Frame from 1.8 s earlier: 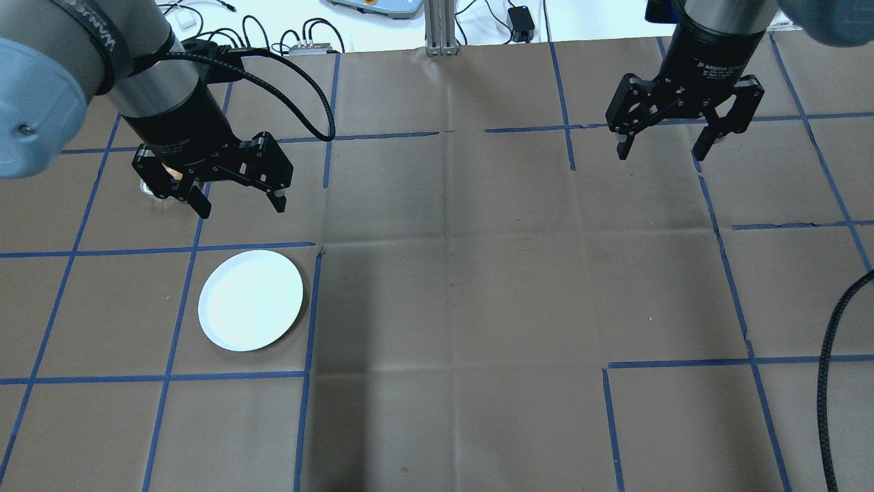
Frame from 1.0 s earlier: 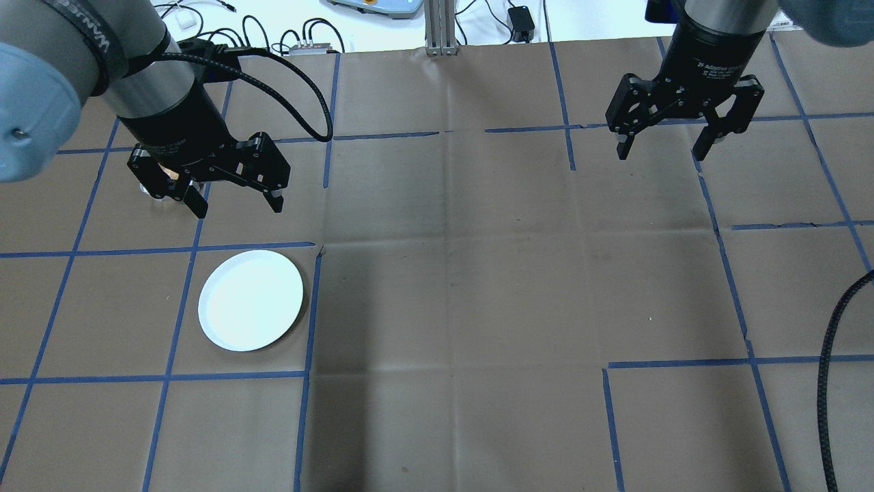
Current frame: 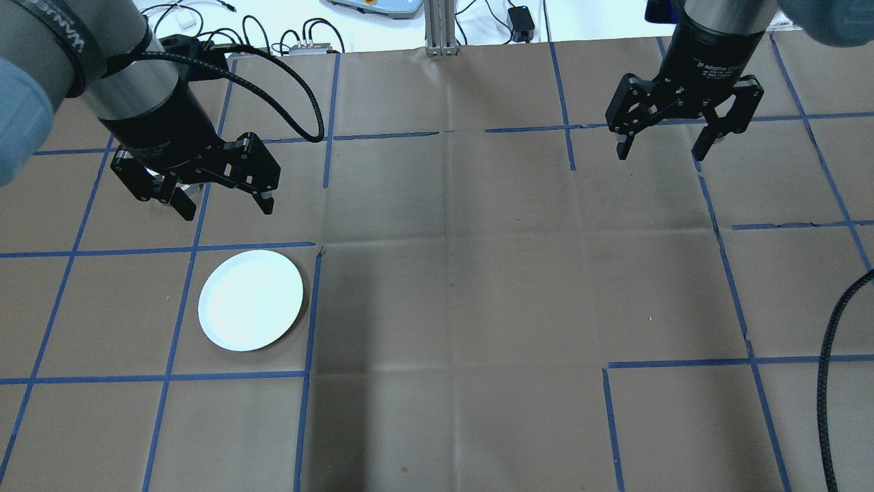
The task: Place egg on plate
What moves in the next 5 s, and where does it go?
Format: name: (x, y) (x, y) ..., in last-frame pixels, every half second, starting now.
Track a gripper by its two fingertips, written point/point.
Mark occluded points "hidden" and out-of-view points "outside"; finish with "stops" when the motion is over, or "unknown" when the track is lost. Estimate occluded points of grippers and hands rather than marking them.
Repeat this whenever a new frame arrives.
robot's left gripper: (196, 215)/(268, 210) (176, 217)/(250, 210) (139, 224)/(204, 214) (127, 201)/(184, 195) (115, 189)/(167, 185) (126, 180)/(173, 176) (141, 181)/(182, 176) (147, 181)/(186, 174) (147, 181)/(186, 174) (150, 181)/(188, 173) (154, 182)/(189, 174)

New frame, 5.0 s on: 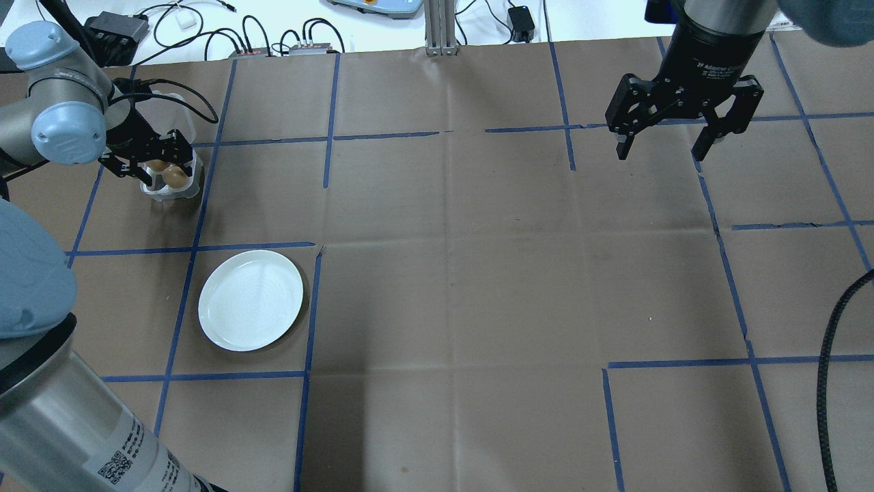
brown egg: (178, 176) (178, 176) (177, 176) (175, 176) (170, 174) (176, 209) (213, 272) (216, 293) (219, 298) (231, 286) (235, 270)
robot's left gripper: (154, 182)/(189, 174) (159, 182)/(186, 176) (170, 180)/(182, 177) (173, 176)/(176, 175) (167, 171)/(169, 171) (175, 212)/(177, 211) (204, 281)/(220, 274) (198, 300)/(247, 279) (190, 274)/(239, 256) (158, 206)/(208, 197) (132, 162)/(180, 160)

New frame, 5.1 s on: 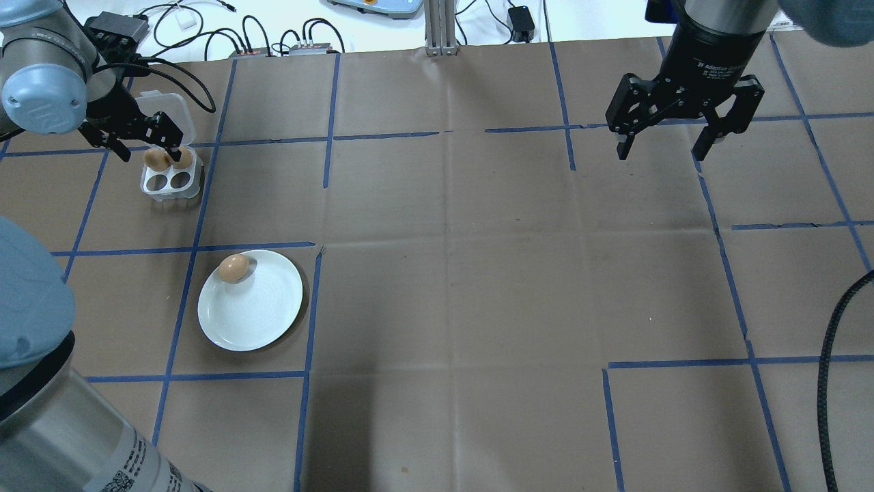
brown egg: (156, 160) (156, 160) (156, 160) (156, 160) (155, 157) (154, 154) (155, 154) (156, 152) (146, 150) (142, 160) (160, 204)
robot's left gripper: (130, 156)/(177, 157) (124, 133)/(164, 148) (123, 134)/(156, 155) (136, 132)/(158, 157) (148, 134)/(164, 161) (153, 142)/(164, 161) (158, 150)/(161, 155) (161, 153)/(161, 153) (150, 147)/(150, 147) (142, 159)/(142, 159) (166, 211)/(166, 211)

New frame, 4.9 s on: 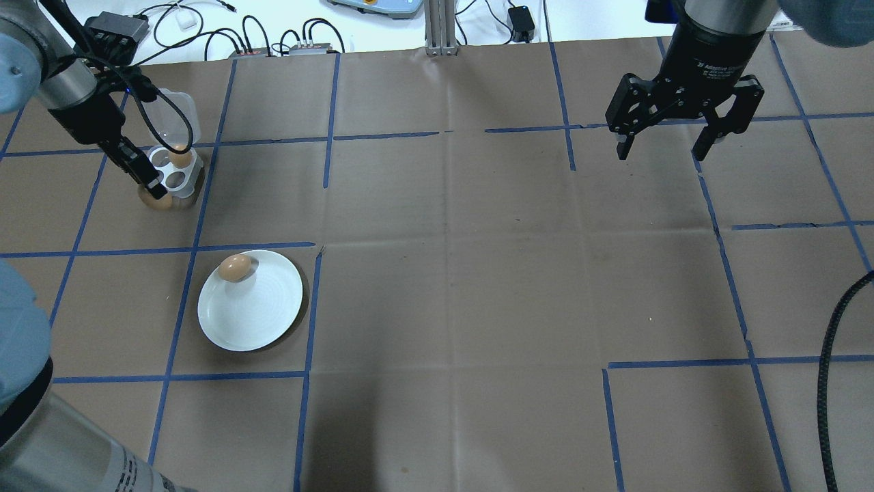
brown egg: (154, 197) (210, 266) (233, 293) (220, 294) (213, 302) stops
robot's left gripper: (162, 204)/(162, 204) (211, 266)/(213, 266) (210, 285)/(244, 291) (199, 268)/(237, 273) (161, 211)/(203, 221) (147, 167)/(190, 176) (152, 151)/(193, 160) (156, 145)/(197, 153) (161, 143)/(200, 150) (166, 149)/(198, 155) (173, 153)/(192, 157)

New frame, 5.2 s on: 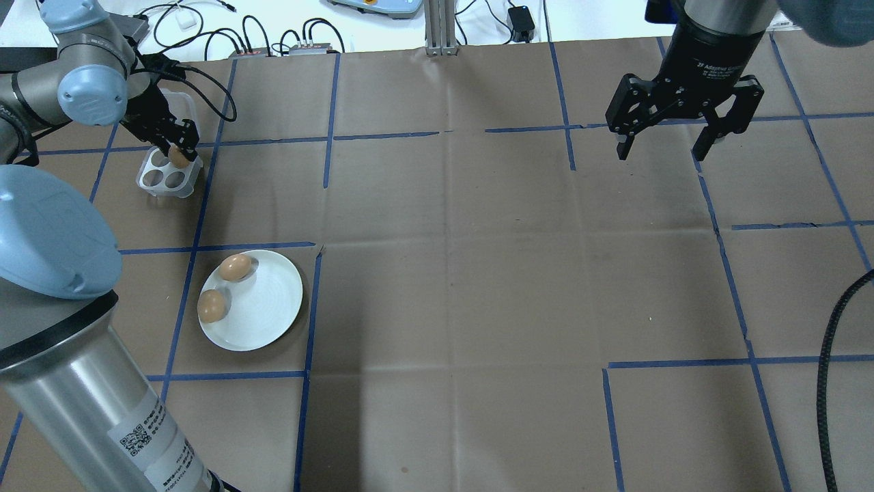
brown egg: (180, 156) (178, 155) (170, 157) (183, 206) (221, 271) (247, 290) (269, 284) (283, 275) stops
robot's left gripper: (179, 155)/(188, 157) (178, 152)/(179, 152) (171, 156)/(171, 156) (186, 210)/(187, 210) (221, 283)/(228, 280) (218, 303)/(263, 284) (209, 272)/(256, 255) (224, 191)/(279, 185) (244, 175)/(304, 176) (218, 168)/(282, 172) (215, 170)/(278, 174)

